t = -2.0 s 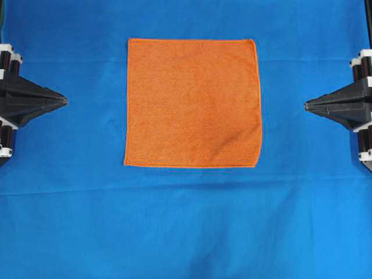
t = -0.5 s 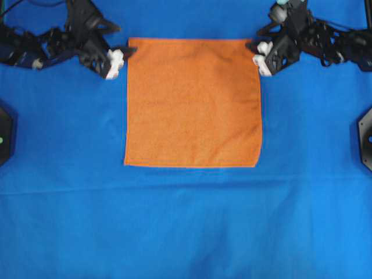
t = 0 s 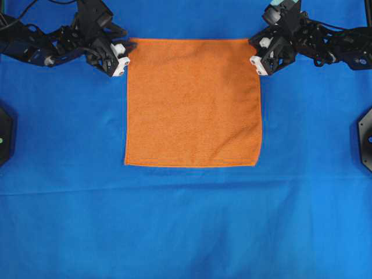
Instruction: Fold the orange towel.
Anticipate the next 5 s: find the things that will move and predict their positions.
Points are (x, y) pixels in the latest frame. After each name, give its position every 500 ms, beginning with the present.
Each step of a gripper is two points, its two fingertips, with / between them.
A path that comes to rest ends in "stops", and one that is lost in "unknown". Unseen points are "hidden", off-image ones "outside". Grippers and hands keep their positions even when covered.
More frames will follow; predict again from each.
orange towel: (194, 103) (194, 102) (194, 101) (194, 112) (194, 129) (193, 135) stops
robot's left gripper: (129, 33)/(138, 44) (133, 40)/(134, 42) (135, 38)/(136, 40) (132, 69)/(133, 72) (129, 140)/(129, 142) (126, 154)/(126, 157) (128, 142)/(127, 168) (127, 113)/(129, 142) (131, 101)/(134, 128) (132, 95)/(136, 120) (135, 110)/(135, 112)
robot's right gripper: (247, 44)/(255, 35) (248, 43)/(254, 36) (252, 37)/(258, 30) (249, 67)/(254, 59) (260, 130)/(262, 120) (255, 151)/(257, 141) (252, 158)/(257, 135) (250, 142)/(257, 110) (248, 126)/(259, 97) (247, 121)/(258, 94) (249, 114)/(253, 106)

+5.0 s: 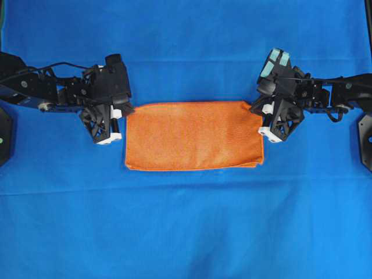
orange towel: (194, 136) (193, 127) (202, 108) (212, 119) (213, 110) (220, 102) (253, 106) (239, 111) (218, 113) (208, 112) (208, 110)
robot's left gripper: (135, 110)/(135, 112) (134, 95)/(134, 97) (132, 98)/(132, 101) (146, 135)/(146, 138) (187, 163)/(186, 167) (215, 168)/(214, 171) (271, 179)/(271, 183) (228, 177)/(228, 180) (198, 176)/(197, 180) (199, 170)/(194, 199) (189, 161)/(184, 194)
robot's right gripper: (249, 114)/(253, 106) (251, 106)/(254, 97) (262, 96)/(265, 85) (260, 76)/(265, 66) (231, 36)/(237, 26) (221, 28)/(226, 18) (255, 35)/(261, 25) (223, 42)/(228, 33) (201, 45)/(205, 36) (193, 56)/(207, 24) (196, 51)/(210, 20)

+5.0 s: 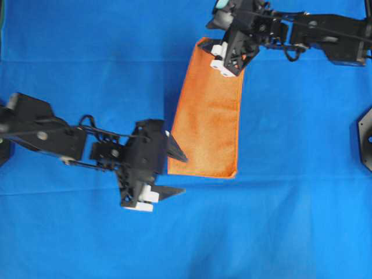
orange towel: (208, 110) (206, 110) (206, 110) (206, 110) (206, 110) (206, 110) (206, 110) (206, 106) (207, 101) (207, 104) (208, 115)
robot's left gripper: (189, 161)/(184, 194) (142, 109)/(141, 142) (115, 99)/(114, 133) (125, 97)/(125, 131) (170, 41)/(178, 72) (181, 30)/(191, 54) (187, 45)/(189, 50) (187, 50)/(188, 53) (182, 36)/(183, 38) (185, 39)/(186, 42) (180, 93)/(180, 96)
robot's right gripper: (196, 51)/(210, 20) (229, 75)/(240, 40) (258, 105)/(266, 70) (257, 105)/(265, 70) (243, 64)/(258, 33) (233, 61)/(248, 36) (235, 60)/(241, 50) (233, 57)/(238, 49) (231, 40)/(237, 32) (236, 47)/(242, 39) (242, 99)/(245, 89)

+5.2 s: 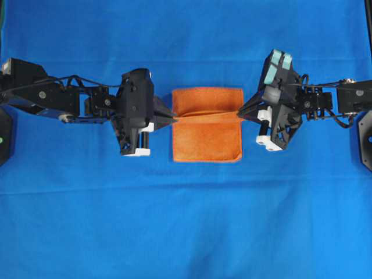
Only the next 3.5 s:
robot's left gripper: (177, 118)/(177, 121) (177, 144)/(177, 146) (177, 134)/(175, 161) (155, 120)/(152, 151) (95, 103)/(90, 138) (60, 104)/(55, 138) (56, 108)/(51, 141) (56, 108)/(51, 141)
robot's right gripper: (241, 119)/(244, 108) (240, 139)/(242, 129) (235, 154)/(242, 122) (245, 138)/(252, 103) (291, 122)/(295, 81) (314, 131)/(316, 92) (313, 136)/(313, 97) (313, 136)/(313, 97)

